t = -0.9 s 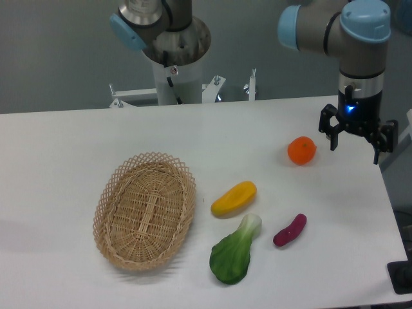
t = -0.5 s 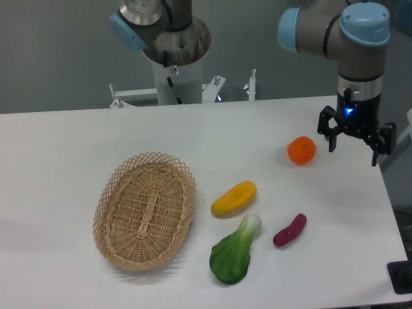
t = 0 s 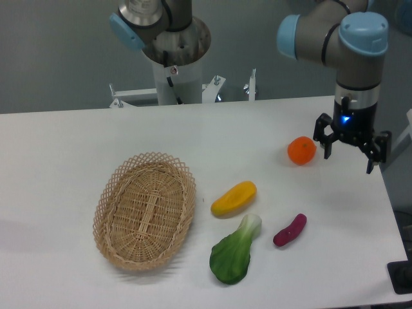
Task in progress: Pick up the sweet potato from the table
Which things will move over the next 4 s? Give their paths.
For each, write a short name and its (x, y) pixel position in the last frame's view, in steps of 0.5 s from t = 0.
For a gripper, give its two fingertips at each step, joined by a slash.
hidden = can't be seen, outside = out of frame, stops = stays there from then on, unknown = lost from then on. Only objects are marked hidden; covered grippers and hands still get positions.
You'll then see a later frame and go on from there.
purple sweet potato: (290, 230) (290, 230) (290, 230) (290, 230) (290, 230) (290, 231) (299, 231) (318, 206) (335, 175)
gripper: (370, 169)/(330, 155) (347, 205)/(309, 190) (329, 239)/(295, 220) (308, 240)/(277, 220) (301, 242)/(273, 222) (293, 238)/(282, 230) (304, 241)/(298, 236) (316, 218)/(308, 214) (339, 182)/(330, 179)

